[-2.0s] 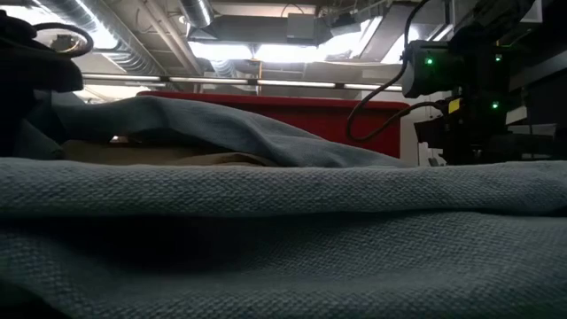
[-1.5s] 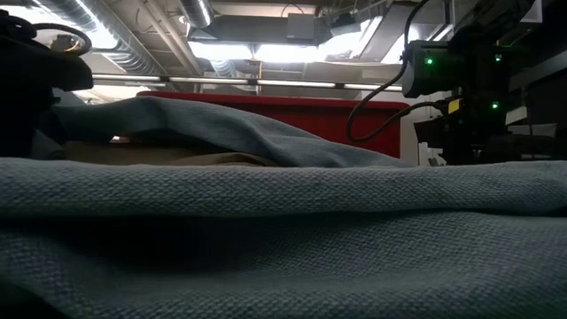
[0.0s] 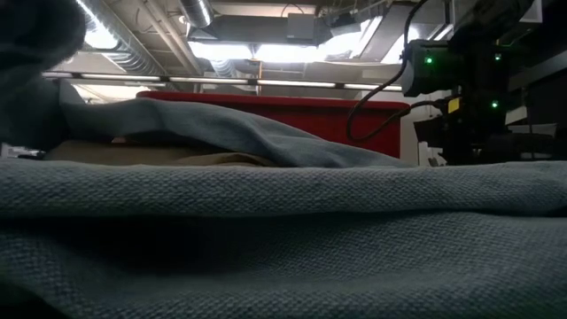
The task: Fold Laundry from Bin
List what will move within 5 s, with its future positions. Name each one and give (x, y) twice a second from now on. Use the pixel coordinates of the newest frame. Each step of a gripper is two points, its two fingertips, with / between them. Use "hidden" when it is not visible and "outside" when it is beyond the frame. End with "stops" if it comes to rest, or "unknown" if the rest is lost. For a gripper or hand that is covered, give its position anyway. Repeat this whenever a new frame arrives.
right gripper: (456, 193)/(474, 195) (403, 149)/(412, 152) (321, 80)/(328, 82) (288, 0)/(294, 4) (291, 0)/(295, 6) (294, 5)/(295, 22) (284, 9)/(287, 22) (265, 0)/(270, 3) (277, 0)/(282, 2) (264, 0)/(267, 5) (259, 0)/(262, 0)

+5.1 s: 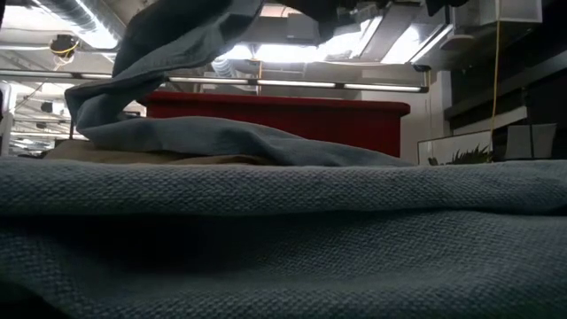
left gripper: outside outside outside outside outside outside outside (111, 66)/(106, 19) (126, 67)/(120, 19) (130, 75)/(127, 27) (125, 77)/(133, 58)
right gripper: (258, 0)/(261, 0) (261, 0)/(265, 0) (270, 0)/(274, 0) (276, 0)/(280, 0) (278, 0)/(282, 0) outside outside outside outside outside outside

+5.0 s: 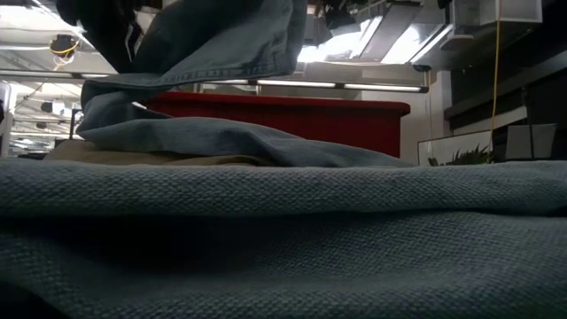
light blue jeans: (275, 208) (266, 202) (268, 200) (270, 207) (273, 214) (273, 214) (273, 214) (270, 214) (262, 207) (258, 203) (261, 207)
left gripper: (125, 77)/(133, 58) (71, 69)/(78, 64) (85, 60)/(91, 57) (97, 66)/(104, 62) (91, 67)/(97, 62) (52, 79)/(59, 69) (69, 109)/(75, 97) (51, 104)/(58, 96) outside outside outside
right gripper: outside outside (294, 43)/(298, 48) (310, 78)/(314, 83) (310, 78)/(314, 83) (310, 77)/(314, 82) (310, 77)/(314, 82) (311, 76)/(314, 81) (304, 71)/(308, 76) (308, 68)/(312, 73) (317, 69)/(321, 74)

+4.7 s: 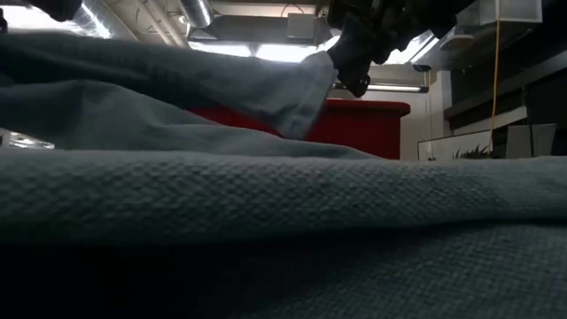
light blue jeans: (258, 203) (262, 208) (262, 208) (262, 208) (262, 208) (260, 203) (262, 209) (265, 212) (265, 214) (265, 214) (266, 219)
left gripper: outside outside (12, 56)/(17, 46) (35, 69)/(40, 60) (25, 92)/(33, 82) (21, 87)/(29, 83) (49, 96)/(56, 94) (68, 99)/(74, 97) (72, 99)/(78, 97) stops
right gripper: (315, 67)/(318, 73) (318, 69)/(322, 74) (318, 69)/(322, 74) (318, 69)/(322, 74) (318, 68)/(322, 74) (315, 61)/(319, 66) (312, 81)/(315, 86) (310, 87)/(314, 93) (309, 85)/(312, 92) (310, 63)/(316, 74) (309, 69)/(330, 84)

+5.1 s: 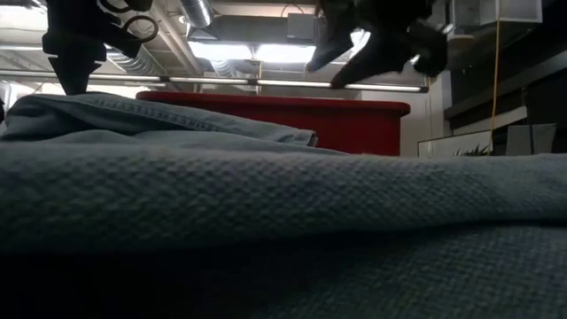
left gripper: (74, 100)/(81, 98) (75, 100)/(82, 98) (76, 100)/(82, 98) (76, 100)/(82, 98) (76, 96)/(82, 94) (74, 78)/(80, 74) (54, 66)/(60, 61) (19, 78)/(25, 72) (2, 117)/(9, 110) (1, 124)/(7, 117) (0, 113)/(2, 107)
right gripper: (308, 70)/(333, 86) (290, 128)/(317, 146) (282, 132)/(304, 138) (274, 106)/(282, 113) (299, 113)/(309, 123) (299, 113)/(310, 124) (300, 114)/(310, 124) (300, 114)/(311, 125) (300, 114)/(311, 125) (299, 117)/(308, 128) (299, 122)/(311, 132)

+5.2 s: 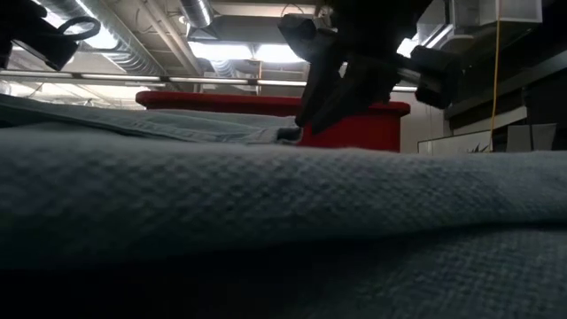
right gripper: (299, 124)/(314, 133) (290, 123)/(303, 130) (282, 123)/(293, 127) (272, 124)/(281, 127) (257, 138)/(265, 141) (255, 139)/(263, 142) (250, 121)/(258, 125) (256, 129)/(263, 131) (263, 137)/(268, 138) (260, 110)/(267, 112) (257, 83)/(265, 87)

